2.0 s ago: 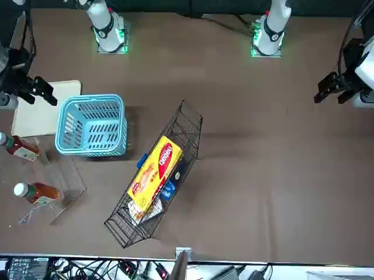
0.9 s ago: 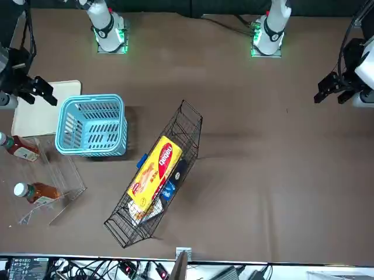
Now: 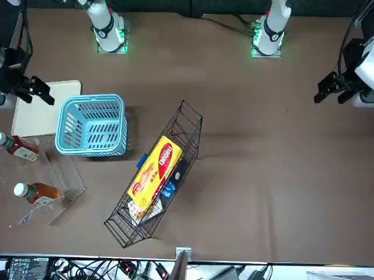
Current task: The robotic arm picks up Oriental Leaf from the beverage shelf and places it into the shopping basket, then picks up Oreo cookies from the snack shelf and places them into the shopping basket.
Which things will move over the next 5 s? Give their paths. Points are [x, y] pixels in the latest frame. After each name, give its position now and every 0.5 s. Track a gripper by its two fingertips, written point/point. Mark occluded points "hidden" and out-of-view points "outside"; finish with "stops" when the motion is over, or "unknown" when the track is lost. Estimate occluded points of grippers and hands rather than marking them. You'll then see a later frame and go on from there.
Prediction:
left gripper: [53, 104]/[30, 101] [23, 95]/[1, 94] outside outside outside outside [8, 132]/[0, 139] [13, 135]/[0, 144] [15, 136]/[0, 146] [17, 137]/[1, 147] [19, 138]/[1, 148]

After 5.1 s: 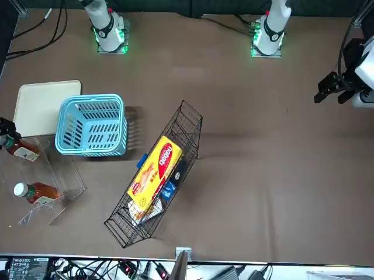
Oriental Leaf tea bottle: [20, 148] [20, 148] [20, 148] [18, 145] [8, 135] [12, 124] [28, 113] [51, 108] [65, 113] [74, 121] [82, 129]
left gripper: [19, 138]/[1, 148] [18, 139]/[3, 148] [18, 139]/[5, 147] [17, 139]/[4, 147] outside [7, 109]/[0, 114] [23, 102]/[12, 108] [49, 98]/[37, 102] [65, 105]/[53, 108] [74, 114]/[63, 117] [82, 124]/[71, 127]

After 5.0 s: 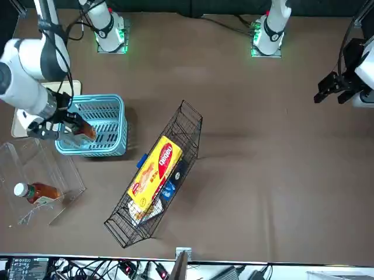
Oriental Leaf tea bottle: [82, 129] [89, 132] stops
left gripper: [82, 124]/[71, 127] [89, 127]/[79, 131] [90, 126]/[73, 128] [76, 117]/[57, 116] [65, 110]/[44, 107] [71, 107]/[49, 107] [86, 105]/[64, 110] [95, 107]/[75, 119] [101, 111]/[84, 127] [107, 114]/[92, 135] [113, 117]/[101, 141]

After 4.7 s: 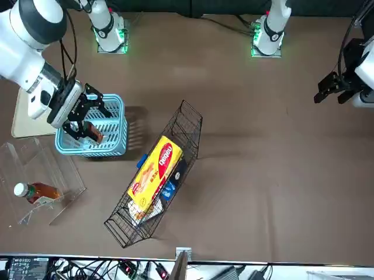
left gripper: [110, 116]/[97, 139] [116, 117]/[105, 142] [118, 125]/[107, 150] [123, 130]/[111, 153] [126, 130]/[115, 153] [131, 131]/[120, 153] [136, 136]/[124, 156] [139, 142]/[127, 162] [141, 146]/[129, 167] [145, 148]/[133, 170] [147, 150]/[135, 172]

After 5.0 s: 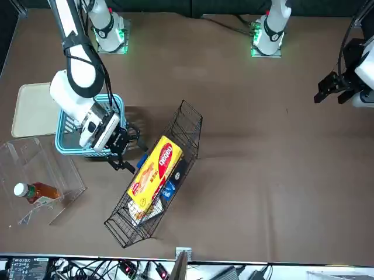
left gripper: [147, 150]/[135, 172] [151, 149]/[139, 170] [152, 152]/[140, 172] [150, 154]/[139, 174] [148, 156]/[137, 176] [147, 157]/[137, 177] stops

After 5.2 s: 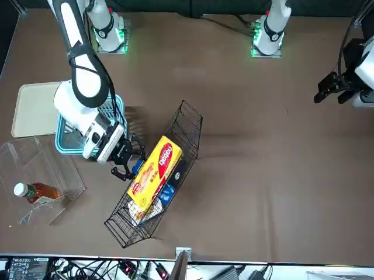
blue Oreo cookie box: [153, 180] [152, 180] [148, 175] [139, 159] [128, 145] [108, 136] [88, 120] [72, 110] [67, 103] [68, 93] [74, 87]
left gripper: [146, 159]/[134, 177] [145, 159]/[134, 177] [140, 152]/[130, 171] [131, 134]/[119, 154] [119, 120]/[106, 139] [96, 112]/[84, 133] [75, 97]/[62, 118] [57, 87]/[46, 108] [54, 80]/[42, 99] [62, 73]/[46, 86] [73, 72]/[55, 80]

